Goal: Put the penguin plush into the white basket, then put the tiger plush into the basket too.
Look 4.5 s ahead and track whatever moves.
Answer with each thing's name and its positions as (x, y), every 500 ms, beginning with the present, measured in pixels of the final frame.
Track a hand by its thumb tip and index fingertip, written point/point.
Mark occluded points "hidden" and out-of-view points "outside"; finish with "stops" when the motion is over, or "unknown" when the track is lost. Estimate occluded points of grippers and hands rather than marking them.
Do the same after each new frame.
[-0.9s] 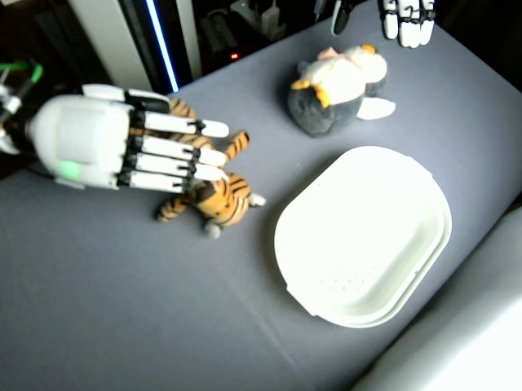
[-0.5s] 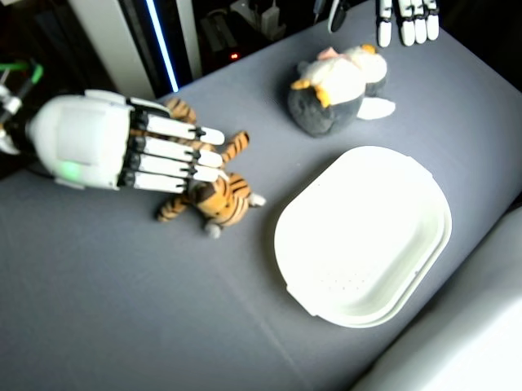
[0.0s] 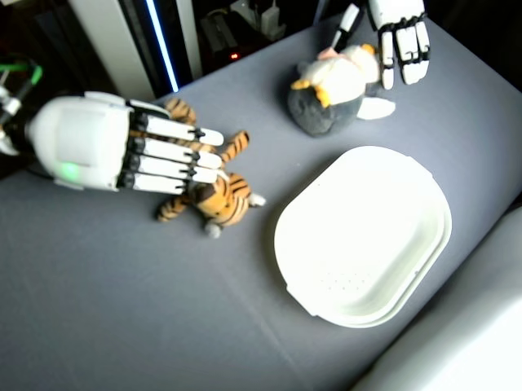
grey and white penguin plush: (338, 90) (343, 84) (371, 73) (403, 116) (407, 145) (405, 165) (405, 169) stops
orange striped tiger plush: (205, 169) (205, 169) (205, 169) (205, 169) (205, 169) (205, 169) (205, 169) (205, 173) (234, 171) (304, 191)
left robot hand: (170, 115)/(223, 139) (170, 115)/(223, 139) (171, 118)/(223, 141) (172, 121)/(223, 144) (170, 113)/(222, 128) (167, 102)/(221, 106) (171, 114)/(217, 114) (181, 144)/(215, 152) (207, 138)/(240, 147) (287, 151)/(334, 166)
right robot hand: (333, 51)/(388, 88) (342, 49)/(376, 80) (372, 35)/(406, 64) (400, 75)/(440, 110) (382, 74)/(428, 93) (353, 59)/(404, 57) (331, 39)/(379, 39) (326, 36)/(376, 37) (326, 37)/(378, 42) (327, 41)/(380, 47)

